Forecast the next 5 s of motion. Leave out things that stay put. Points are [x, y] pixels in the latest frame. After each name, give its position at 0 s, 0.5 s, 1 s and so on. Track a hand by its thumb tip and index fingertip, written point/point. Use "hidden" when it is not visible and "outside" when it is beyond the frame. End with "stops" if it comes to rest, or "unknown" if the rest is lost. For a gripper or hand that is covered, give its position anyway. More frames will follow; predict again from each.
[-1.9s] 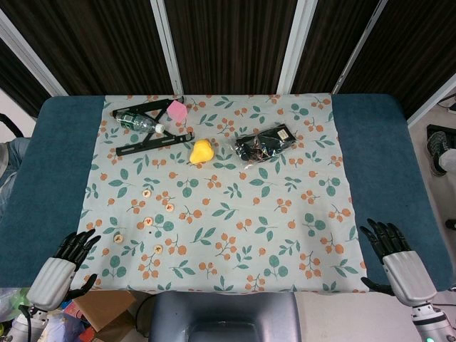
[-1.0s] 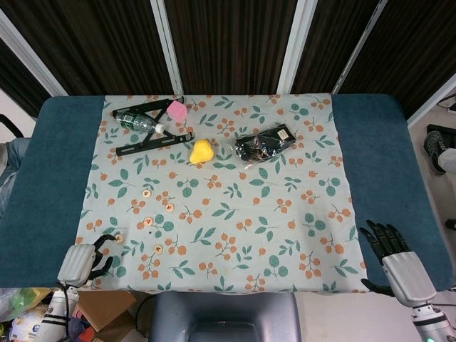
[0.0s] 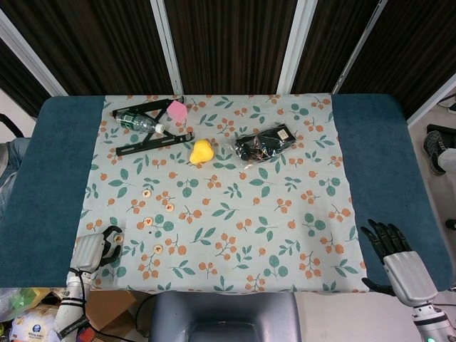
round wooden chess piece, dark character: [118, 239] [118, 239] [118, 238] [129, 229] [142, 222] [147, 221] stops
left robot hand: [119, 246]/[122, 232] [120, 245]/[122, 233] [119, 243]/[122, 232] [131, 233]/[133, 224] [143, 226]/[145, 217] [149, 225]/[151, 216] [150, 225]/[152, 216] [149, 226]/[151, 215] [154, 244]/[159, 229] [159, 258]/[165, 239] [157, 254]/[162, 244]

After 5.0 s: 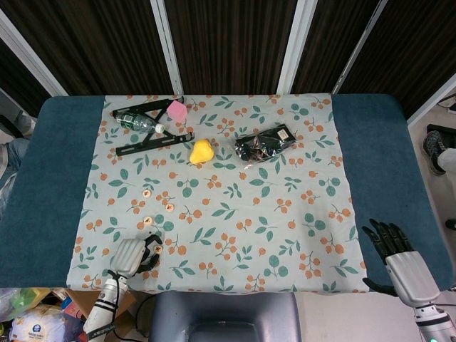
round wooden chess piece, dark character: [158, 249] [157, 249] [151, 229] [148, 218] [148, 220] [147, 221] [147, 221] hidden hidden hidden hidden
left robot hand: [157, 254]/[162, 244] [157, 254]/[160, 244] [151, 234]/[153, 224] [147, 223]/[149, 213] [148, 224]/[150, 215] [148, 224]/[150, 214] [152, 218]/[155, 206] [165, 212]/[167, 200] [171, 212]/[172, 201] stops

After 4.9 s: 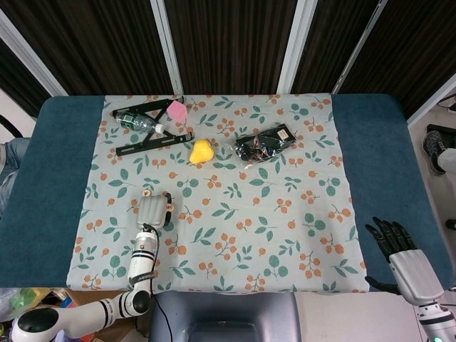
round wooden chess piece, red character: [170, 207] [172, 206] [151, 217] [146, 219] stops
left robot hand: [169, 212]/[170, 203] [172, 211]/[173, 201] [151, 222]/[153, 211] [145, 224]/[147, 214] [145, 224]/[147, 214] [146, 224]/[149, 214] [148, 220]/[151, 209] [143, 192]/[143, 177] [145, 193]/[146, 180] [146, 199]/[147, 187] [147, 199]/[148, 189]

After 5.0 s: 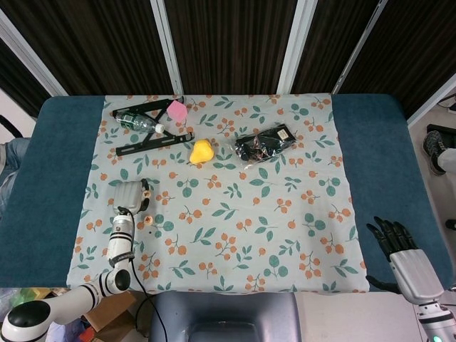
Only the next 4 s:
round wooden chess piece, dark character: [147, 194] [152, 194] [152, 210] [147, 217] stops
left robot hand: [147, 199]/[148, 189] [151, 199]/[153, 189] [150, 215]/[153, 204] [145, 222]/[148, 212] [147, 224]/[149, 214] [147, 224]/[150, 214] [146, 225]/[149, 212] [144, 224]/[149, 205] [100, 261]/[103, 224]
right robot hand: [366, 276]/[367, 224] [365, 277]/[366, 225] [363, 279]/[363, 227] [363, 279]/[363, 227] [363, 279]/[363, 227] [363, 279]/[363, 227] [363, 279]/[363, 227] [364, 279]/[363, 227] [360, 281]/[358, 230]

